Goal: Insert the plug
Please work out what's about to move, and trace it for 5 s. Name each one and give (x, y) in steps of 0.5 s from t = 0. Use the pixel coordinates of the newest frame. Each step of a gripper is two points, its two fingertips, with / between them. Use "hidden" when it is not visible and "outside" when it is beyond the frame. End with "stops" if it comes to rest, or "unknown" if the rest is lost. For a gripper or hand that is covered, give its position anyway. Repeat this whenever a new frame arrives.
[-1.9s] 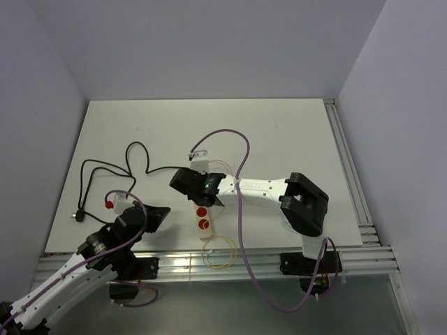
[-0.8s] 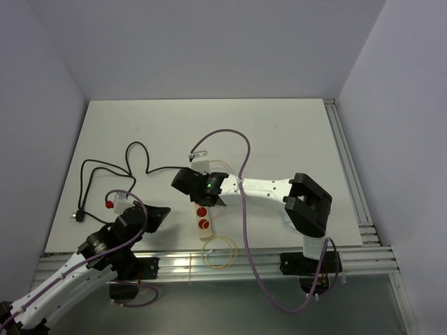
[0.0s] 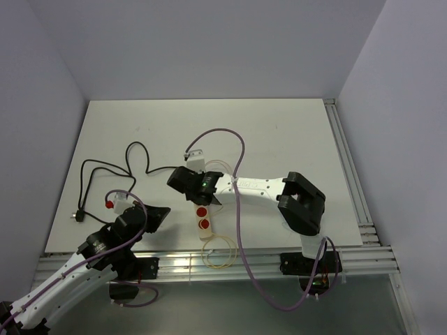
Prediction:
robot's left gripper: (168, 208)/(168, 208) (168, 208)/(168, 208) (167, 208)/(167, 208) (167, 209)/(167, 209) (166, 210)/(166, 210) (164, 212)/(164, 212) (163, 211)/(163, 211) (158, 205)/(158, 205) (167, 200)/(169, 197) (172, 200)/(177, 196) (172, 199)/(176, 196)
robot's right gripper: (192, 191)/(199, 189) (193, 191)/(200, 189) (194, 191)/(201, 190) (194, 193)/(201, 193) (193, 195)/(200, 194) (191, 193)/(200, 192) (183, 213)/(203, 206) (215, 171)/(236, 170) (304, 170)/(320, 185) (313, 200)/(327, 217) (310, 208)/(321, 220)

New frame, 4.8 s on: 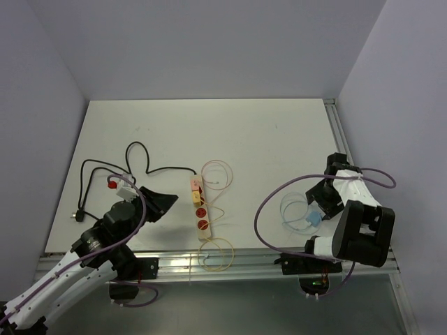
blue plug: (314, 218) (304, 207) hidden hidden (231, 198) (223, 209) (222, 208) hidden hidden hidden (208, 194)
robot's left gripper: (172, 199)/(176, 196) (171, 199)/(175, 196) (170, 198)/(175, 194) (173, 177)/(184, 177) (203, 178)/(214, 180) (214, 201)/(220, 199) (218, 209)/(224, 206) (220, 215)/(226, 212) (221, 211)/(224, 210) (212, 202)/(215, 203) (206, 190)/(209, 193)
robot's right gripper: (310, 205)/(323, 219) (309, 209)/(317, 217) (269, 160)/(280, 163) (230, 175)/(242, 169) (224, 201)/(231, 189) (216, 218)/(221, 205) (213, 214)/(219, 201) (211, 218)/(217, 205) (211, 216)/(217, 202) (232, 201)/(250, 185) (220, 174)/(233, 175)

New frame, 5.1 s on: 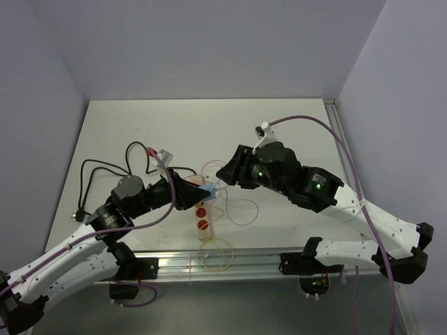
blue plug: (207, 192) (206, 186) (192, 176) (186, 174) (204, 181) (218, 183) (219, 184) (219, 185) (217, 187) (207, 210) hidden
robot's left gripper: (205, 188)/(209, 191) (206, 183)/(210, 186) (189, 171)/(193, 172) (178, 173)/(182, 173) (204, 178)/(207, 177) (216, 181)/(217, 180) (216, 181)/(216, 180) (216, 183)/(216, 182) (211, 186)/(213, 185) (178, 193)/(183, 190) (174, 204)/(175, 203)
robot's right gripper: (218, 172)/(229, 174) (215, 173)/(215, 173) (227, 180)/(227, 180) (275, 178)/(283, 179) (255, 188)/(266, 184) (227, 202)/(231, 195) (221, 192)/(224, 188) (218, 187)/(220, 185) (216, 187)/(218, 185) (208, 212)/(214, 211) (189, 216)/(196, 214)

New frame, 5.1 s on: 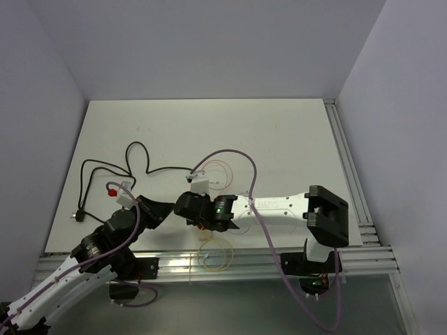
yellow plug: hidden hidden hidden hidden hidden hidden (196, 198) (196, 198) (194, 198) (201, 174) (199, 147)
power strip with red sockets: (200, 207) (200, 207) (200, 207) (200, 207) (200, 207) (200, 207) (200, 207) (200, 207) (199, 208) (207, 185) (205, 160)
pink plug: hidden hidden hidden hidden hidden hidden (195, 186) (195, 186) (192, 186) (198, 164) (198, 139)
robot's left gripper: (172, 205)/(174, 204) (169, 206)/(171, 204) (168, 207)/(172, 204) (168, 207)/(172, 204) (168, 207)/(171, 204) (167, 207)/(170, 204) (164, 206)/(168, 202) (164, 204)/(168, 201) (165, 205)/(168, 201) (163, 205)/(167, 202) (161, 205)/(164, 202)
robot's right gripper: (189, 213)/(196, 211) (197, 210)/(205, 208) (198, 210)/(205, 208) (197, 212)/(204, 210) (197, 214)/(204, 212) (197, 214)/(204, 212) (196, 212)/(203, 210) (199, 226)/(217, 218) (197, 231)/(209, 225) (207, 208)/(219, 204) (201, 165)/(213, 162)

